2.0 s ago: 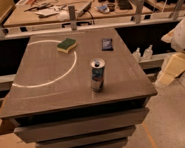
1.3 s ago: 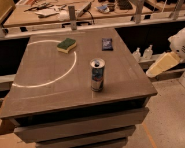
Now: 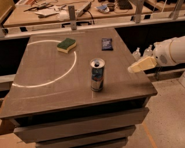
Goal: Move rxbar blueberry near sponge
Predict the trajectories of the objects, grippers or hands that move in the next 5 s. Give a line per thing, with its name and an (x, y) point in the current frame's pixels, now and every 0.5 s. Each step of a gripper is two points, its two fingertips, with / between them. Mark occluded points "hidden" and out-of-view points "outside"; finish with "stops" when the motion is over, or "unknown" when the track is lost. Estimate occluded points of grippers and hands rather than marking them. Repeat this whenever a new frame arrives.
robot gripper: (129, 70)/(155, 45) (123, 65)/(151, 43) (118, 60)/(146, 40) (112, 58)/(139, 40) (107, 56)/(134, 40) (103, 54)/(129, 40) (100, 52)/(124, 39) (97, 50)/(120, 38) (97, 50)/(118, 39) (98, 49)/(115, 40) (100, 47)/(109, 42)

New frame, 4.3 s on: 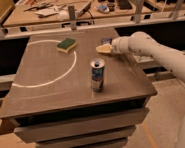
blue rxbar snack bar: (107, 44) (105, 45) (106, 42) (97, 40) (86, 39) (82, 43) (77, 46) (76, 49) (76, 52) (77, 53) (77, 53)
robot gripper: (97, 49)/(116, 39) (99, 48)/(111, 42) (102, 44)/(110, 40) (94, 43)/(101, 37) (85, 42)/(90, 35) (81, 45)/(85, 38) (78, 49)/(81, 41) (77, 52)/(81, 42) (79, 54)/(87, 39) (85, 54)/(97, 36) (92, 49)/(109, 33)

